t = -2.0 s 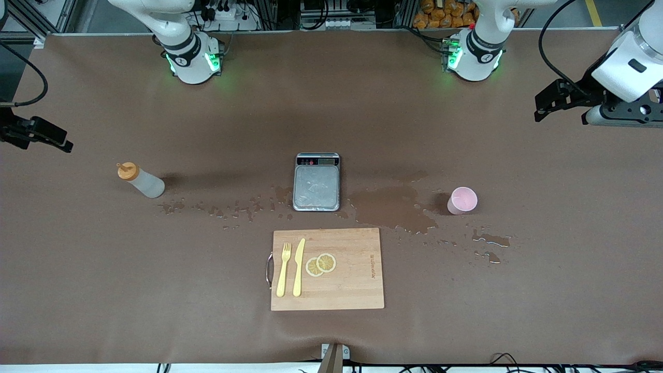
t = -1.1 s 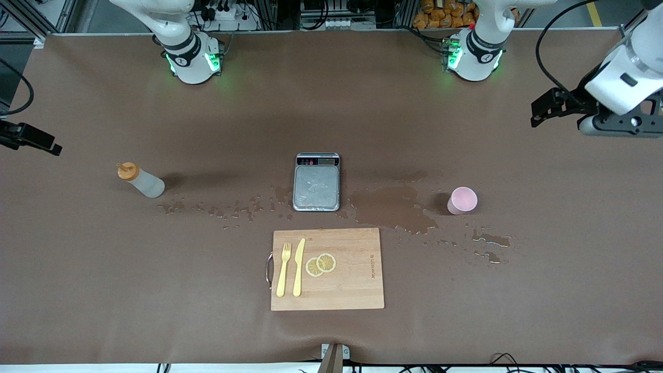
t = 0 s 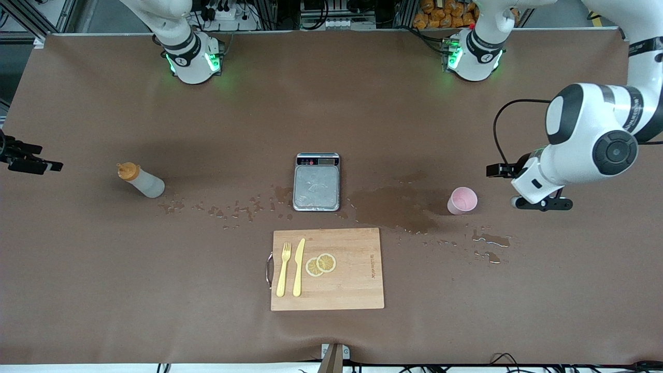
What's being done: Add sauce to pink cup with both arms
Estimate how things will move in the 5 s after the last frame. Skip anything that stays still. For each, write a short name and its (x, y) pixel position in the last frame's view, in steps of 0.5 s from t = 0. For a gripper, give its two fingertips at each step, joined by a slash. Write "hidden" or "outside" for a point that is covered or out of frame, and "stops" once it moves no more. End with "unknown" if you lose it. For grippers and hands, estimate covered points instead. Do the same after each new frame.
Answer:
pink cup: (462, 201) (462, 201) (462, 201) (462, 201) (462, 201) (462, 201) (468, 200) (466, 200) (436, 202) (391, 198) (356, 191)
robot's left gripper: (491, 174)/(523, 174) (479, 186)/(509, 186) (477, 192)/(506, 191) (472, 197)/(499, 196) (465, 200)/(492, 200) (467, 202)/(479, 201) (477, 201)/(477, 201) (477, 200)/(478, 200) (445, 200)/(445, 200) (399, 194)/(400, 194) (363, 188)/(364, 187)
robot's right gripper: (41, 151)/(61, 166) (61, 158)/(71, 177) (91, 166)/(94, 188) (111, 172)/(111, 196) (122, 172)/(122, 196) (131, 170)/(133, 193) (136, 170)/(139, 193) (139, 170)/(142, 193) (145, 171)/(148, 190) (147, 174)/(149, 186) (143, 177)/(145, 190)

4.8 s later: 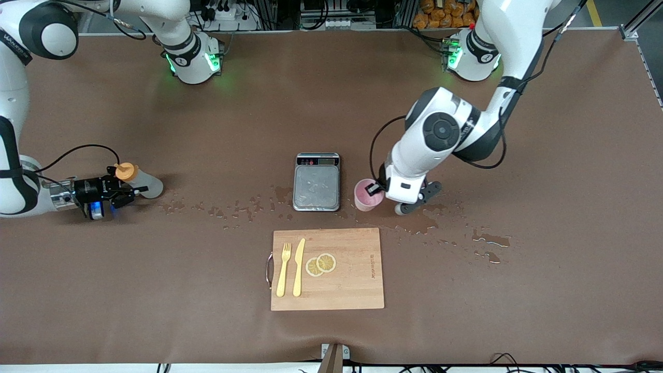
sauce bottle with orange cap: (140, 180) (141, 189) (150, 196) (158, 199) (170, 199) (189, 197) (210, 195) (229, 190) (243, 176) (254, 164) (253, 163)
pink cup: (369, 195) (337, 184) (325, 184) (319, 183) stops
robot's left gripper: (375, 190)/(376, 190) (344, 180)/(345, 179) (332, 180)/(332, 179) (327, 178)/(327, 178) (321, 182)/(330, 177) (314, 187)/(340, 174) (339, 188)/(367, 175) (415, 195)/(447, 184) (475, 186)/(510, 182) (476, 173)/(511, 171) (484, 167)/(520, 166)
robot's right gripper: (145, 175)/(147, 187) (146, 182)/(149, 196) (151, 190)/(156, 206) (163, 190)/(169, 206) (175, 191)/(182, 207) (192, 188)/(198, 205) (217, 183)/(222, 200) (227, 177)/(230, 193) (245, 160)/(248, 175) (236, 153)/(238, 167) (235, 147)/(237, 162)

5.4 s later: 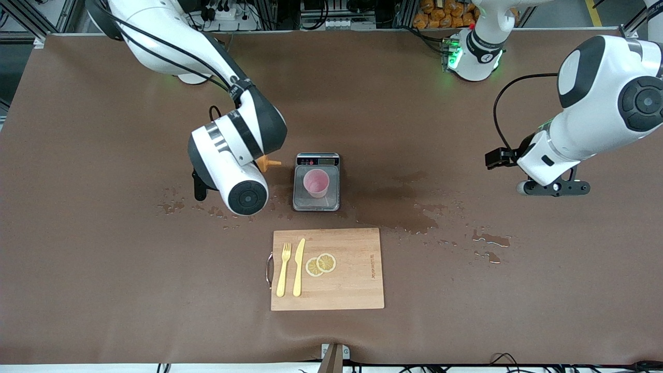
sauce bottle with orange cap: (252, 164) hidden hidden hidden (242, 179) (204, 180) (177, 180) (156, 180) (136, 179) (142, 181) (147, 182)
robot's left gripper: (490, 166)/(526, 166) (490, 166)/(526, 166) (491, 166)/(527, 166) (491, 166)/(527, 166) (494, 166)/(530, 166) (510, 162)/(548, 163) (522, 142)/(563, 142) (525, 130)/(567, 130) (539, 125)/(583, 126) (543, 124)/(587, 124) (546, 125)/(590, 125)
robot's right gripper: (231, 151)/(231, 166) (242, 157)/(241, 172) (235, 164)/(233, 178) (235, 165)/(233, 179) (230, 165)/(229, 179) (195, 171)/(197, 185) (161, 171)/(166, 185) (135, 170)/(142, 185) (138, 171)/(145, 186) (144, 175)/(151, 187) (149, 176)/(156, 187)

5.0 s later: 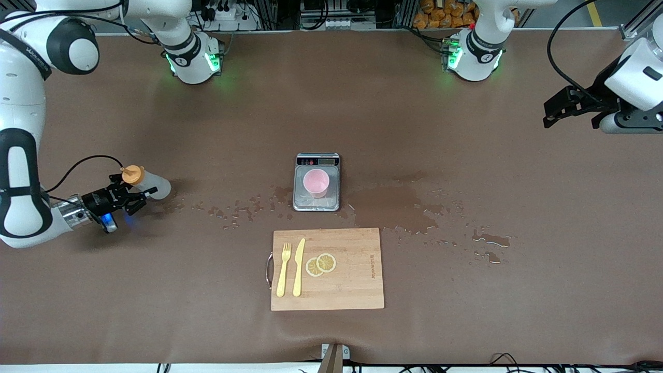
robot's right gripper: (150, 176)/(156, 187) (150, 176)/(156, 189) (143, 174)/(154, 196) (111, 180)/(122, 203) (88, 181)/(99, 203) (95, 174)/(113, 192) (110, 157)/(138, 170) (108, 142)/(144, 151) (100, 139)/(136, 142) (96, 137)/(132, 141) (80, 141)/(119, 146)

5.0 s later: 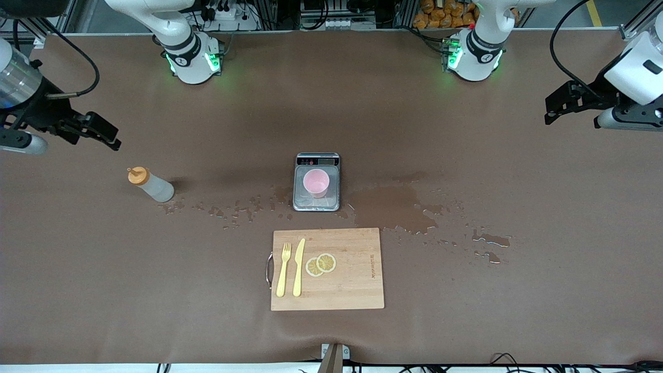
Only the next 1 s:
robot's right gripper: (80, 141)/(118, 146) (42, 155)/(80, 158) (43, 145)/(83, 149)

